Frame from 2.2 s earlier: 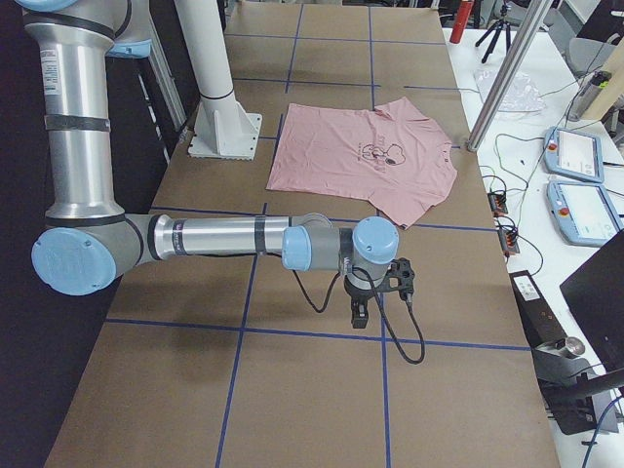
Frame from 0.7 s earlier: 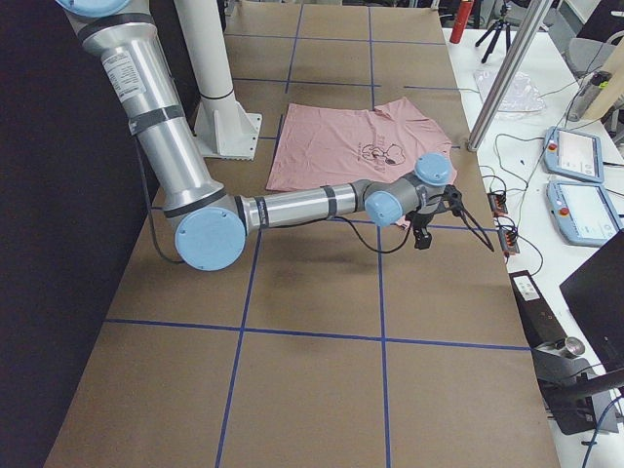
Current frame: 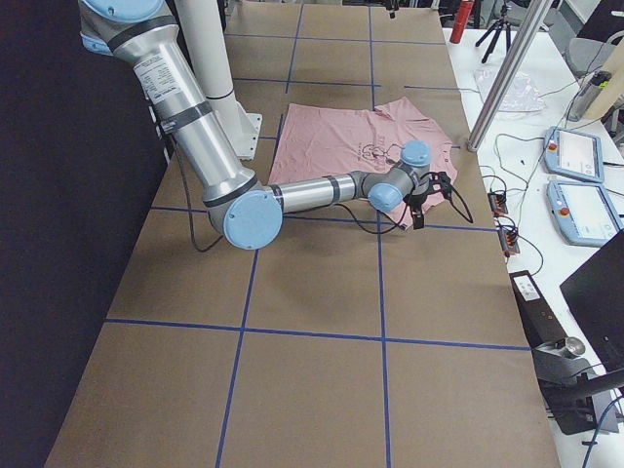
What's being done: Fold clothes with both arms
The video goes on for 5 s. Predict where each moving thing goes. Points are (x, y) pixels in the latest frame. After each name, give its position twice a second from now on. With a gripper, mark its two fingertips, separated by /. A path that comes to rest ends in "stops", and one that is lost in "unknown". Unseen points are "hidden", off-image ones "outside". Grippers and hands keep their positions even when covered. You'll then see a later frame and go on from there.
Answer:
robot's left gripper: (396, 14)/(392, 21) (399, 16)/(396, 23) (399, 16)/(396, 23) (399, 16)/(396, 23) (399, 16)/(396, 22) (398, 15)/(396, 22) (398, 16)/(396, 22) (399, 18)/(397, 24) (401, 47)/(403, 54) (401, 78)/(403, 88) (403, 90)/(404, 101)
robot's right gripper: (410, 206)/(416, 228) (402, 211)/(406, 232) (400, 217)/(403, 236) (403, 223)/(403, 226) (407, 199)/(407, 200) (405, 165)/(405, 166) (413, 155)/(413, 155) (411, 146)/(413, 160) (400, 149)/(399, 168) (389, 162)/(391, 182) (390, 162)/(392, 183)

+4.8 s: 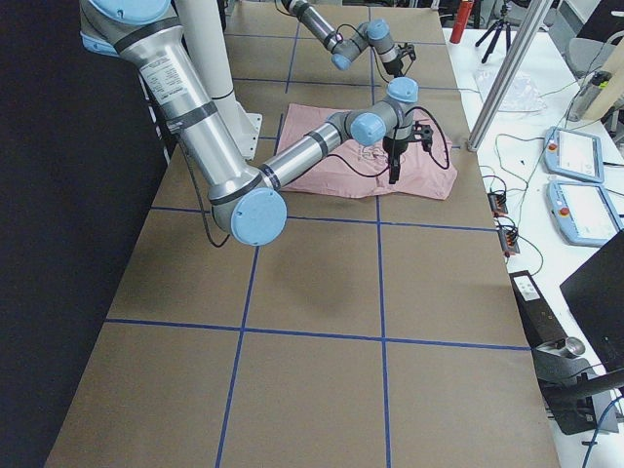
robot's left gripper: (403, 88)/(405, 99) (402, 93)/(404, 103) (401, 96)/(402, 105) (402, 101)/(403, 104) (405, 98)/(405, 99) (408, 90)/(408, 90) (402, 94)/(402, 94) (392, 113)/(392, 113) (397, 126)/(397, 126) (397, 122)/(400, 126) (377, 102)/(380, 109)
robot's right gripper: (390, 163)/(391, 183) (390, 162)/(392, 182) (391, 162)/(392, 182) (392, 161)/(393, 181) (392, 162)/(393, 182) (392, 161)/(393, 182) (392, 161)/(393, 181) (391, 163)/(392, 183) (391, 163)/(392, 183) (391, 164)/(392, 184) (376, 159)/(375, 179)

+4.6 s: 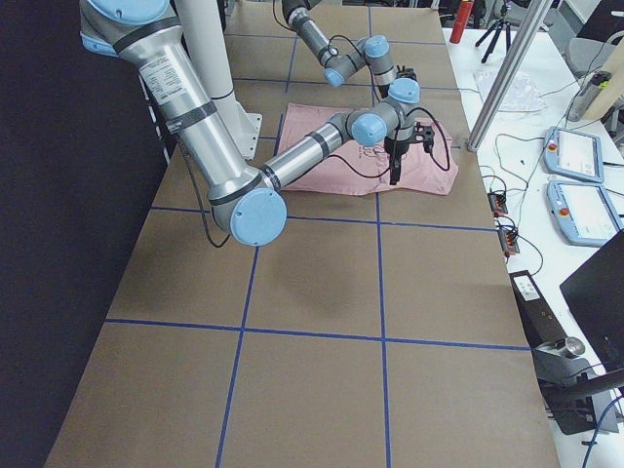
robot's left gripper: (392, 116)/(396, 122) (371, 94)/(374, 103) (361, 78)/(362, 88) (357, 79)/(358, 89) (355, 82)/(355, 92) stops
robot's right gripper: (391, 163)/(391, 183) (363, 159)/(360, 179) (319, 157)/(315, 177) (293, 162)/(288, 181) (285, 174)/(280, 192) (281, 177)/(276, 194) (279, 178)/(275, 192) (277, 185)/(276, 188) (277, 185)/(277, 185) (278, 179)/(275, 192) (278, 179)/(272, 196)

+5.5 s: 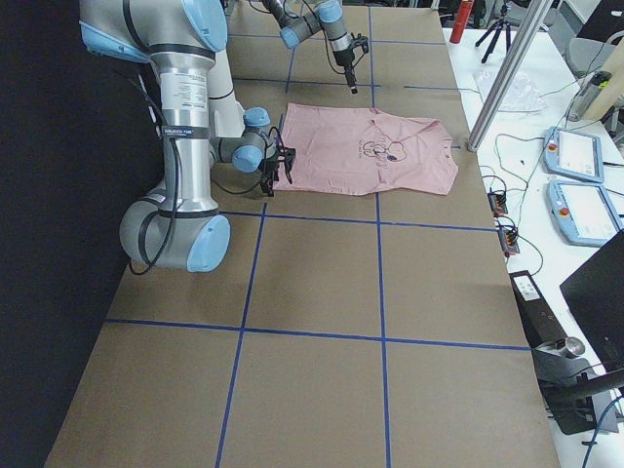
robot's left gripper: (353, 85)/(354, 95) (353, 85)/(354, 95) (351, 86)/(352, 96) (316, 98)/(319, 108) (293, 104)/(297, 114) (291, 102)/(295, 113) (289, 104)/(293, 114) (287, 105)/(290, 114) (288, 110)/(288, 112) (287, 105)/(287, 106) (277, 93)/(277, 93)
robot's right gripper: (276, 181)/(271, 196) (274, 187)/(274, 189) (277, 181)/(276, 182) (280, 174)/(280, 175) (280, 173)/(280, 173) (281, 172)/(281, 172) (281, 171)/(281, 171) (281, 170)/(281, 171) (281, 170)/(281, 171) (281, 168)/(281, 168) (271, 163)/(271, 163)

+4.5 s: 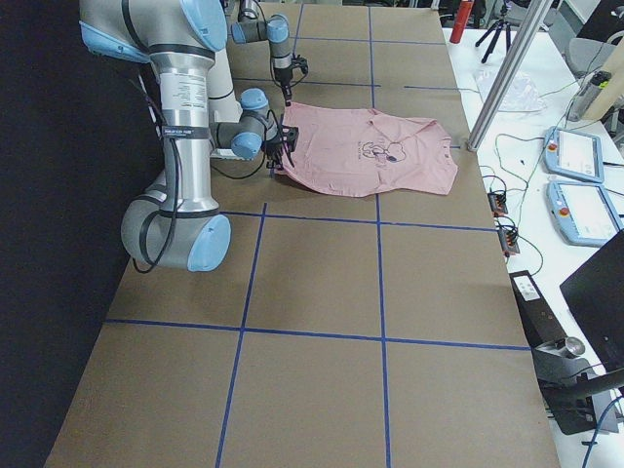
pink printed T-shirt: (363, 151) (352, 148) (341, 145) (330, 142) (342, 143) (354, 144) (361, 145) (368, 147) (373, 147) stops
robot's left gripper: (287, 105)/(287, 105) (277, 93)/(277, 93) (262, 81)/(262, 82) (261, 79)/(261, 79) (291, 78)/(291, 78) (327, 83)/(327, 83) (363, 87)/(363, 87) (374, 95)/(374, 95) (383, 96)/(383, 97) stops
robot's right gripper: (281, 168)/(281, 168) (271, 163)/(271, 163) (249, 157)/(249, 158) (252, 154)/(252, 154) (297, 155)/(297, 155) (351, 158)/(351, 158) (383, 165)/(383, 165) (403, 178)/(403, 178) (409, 171)/(409, 171) (415, 170)/(415, 171) (417, 170)/(417, 170)

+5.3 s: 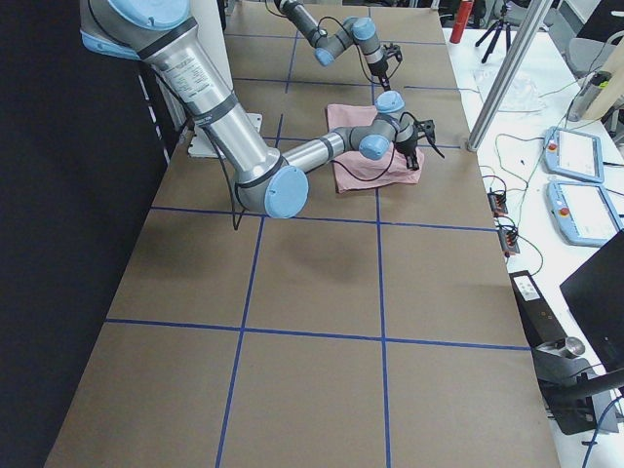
pink printed T-shirt: (375, 148) (375, 148) (375, 148) (375, 148) (375, 148) (374, 149) (358, 154) (342, 159) (328, 162) (318, 164) (313, 165)
robot's left gripper: (388, 97)/(389, 98) (387, 92)/(390, 100) (384, 89)/(387, 99) (383, 90)/(387, 99) (383, 90)/(386, 99) (383, 90)/(386, 99) (383, 90)/(386, 99) (382, 90)/(386, 99) (382, 90)/(385, 100) (372, 97)/(376, 106) (337, 102)/(343, 112)
robot's right gripper: (416, 168)/(416, 170) (401, 161)/(402, 175) (371, 169)/(368, 189) (354, 176)/(351, 195) (347, 177)/(344, 195) (345, 183)/(344, 193) (341, 187)/(341, 187) (295, 185)/(295, 186) (250, 176)/(250, 176) (249, 157)/(247, 169) (285, 139)/(282, 161)

